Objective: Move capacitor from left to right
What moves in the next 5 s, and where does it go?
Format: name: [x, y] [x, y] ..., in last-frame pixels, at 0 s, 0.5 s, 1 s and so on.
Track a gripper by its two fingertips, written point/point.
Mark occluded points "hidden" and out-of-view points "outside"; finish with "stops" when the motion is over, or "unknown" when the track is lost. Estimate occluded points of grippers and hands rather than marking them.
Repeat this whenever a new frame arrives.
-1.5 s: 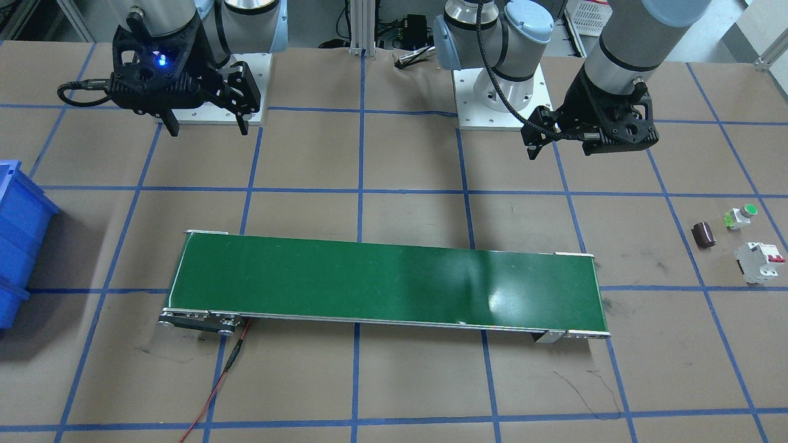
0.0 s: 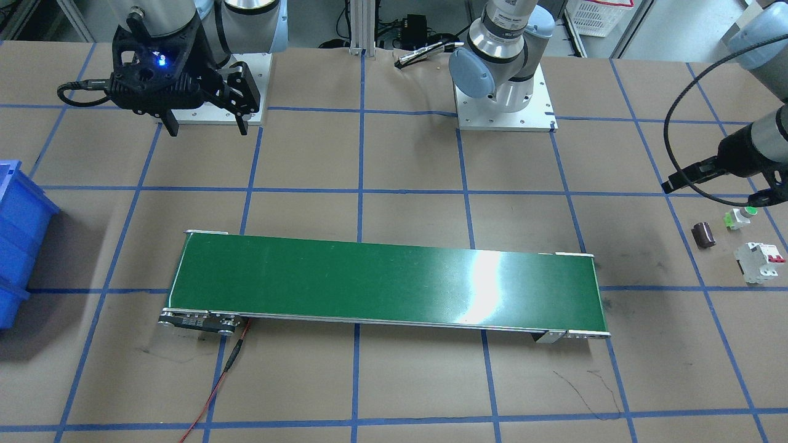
dark cylindrical capacitor: [703, 234] [703, 234] [703, 234] [703, 234] [703, 234] [703, 234] [703, 234] [703, 234] [712, 231] [699, 237] [662, 253]
robot's left gripper: [699, 178]/[664, 189] [729, 191]/[696, 204] [732, 199]/[699, 212] [725, 212]/[691, 221] [720, 222]/[691, 225] [714, 224]/[691, 227] [711, 226]/[691, 228] [708, 230]/[690, 231] [710, 231]/[696, 232] [714, 222]/[697, 221] [669, 250]/[649, 245]

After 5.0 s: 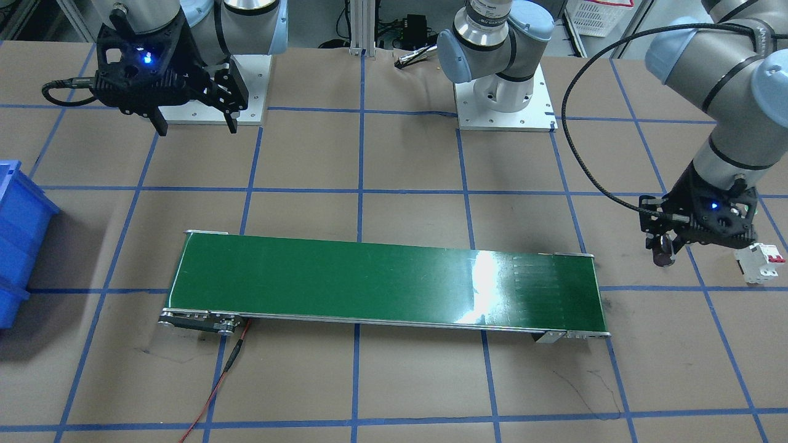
dark cylindrical capacitor: [662, 253] [634, 267] [606, 281] [579, 291] [555, 290] [532, 289] [504, 288] [476, 286] [454, 285] [432, 284] [411, 283]
robot's left gripper: [669, 250]/[649, 245] [621, 280]/[603, 277] [593, 288]/[577, 286] [586, 287]/[571, 285] [586, 260]/[544, 257] [590, 203]/[539, 199] [612, 182]/[558, 180] [617, 179]/[562, 179] [617, 178]/[562, 178] [615, 173]/[560, 173] [609, 165]/[554, 170]
robot's right gripper: [232, 132]/[169, 134] [232, 132]/[168, 134] [232, 132]/[168, 134] [231, 132]/[168, 134] [230, 132]/[166, 134] [234, 142]/[171, 146] [255, 226]/[199, 232] [261, 256]/[210, 257] [264, 259]/[216, 259] [260, 259]/[215, 261] [254, 258]/[208, 261]

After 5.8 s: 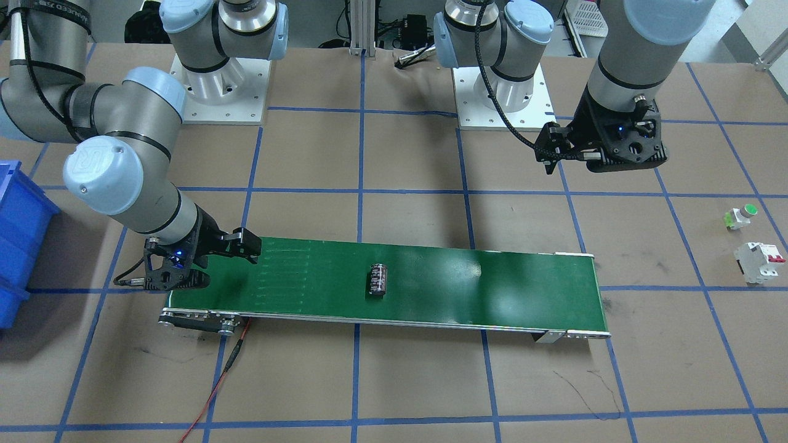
dark cylindrical capacitor: [377, 279] [354, 278] [331, 277] [308, 276] [285, 275] [263, 274] [240, 273] [179, 281] [118, 288] hidden hidden
robot's left gripper: [605, 165]/[549, 170] [588, 169]/[535, 172] stops
robot's right gripper: [254, 258]/[208, 261] [256, 257]/[210, 261] [257, 259]/[212, 262] [264, 263]/[218, 266] [276, 261]/[230, 265] [273, 263]/[228, 266] [261, 267]/[220, 269] [229, 272]/[210, 273] [134, 283]/[114, 285] outside outside

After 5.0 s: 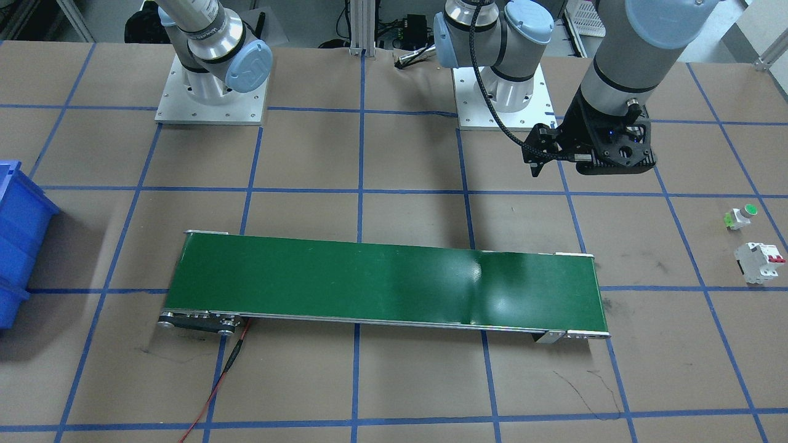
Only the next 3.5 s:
robot's right gripper: outside outside outside outside [146, 158]/[77, 169] [229, 151]/[165, 153] stops

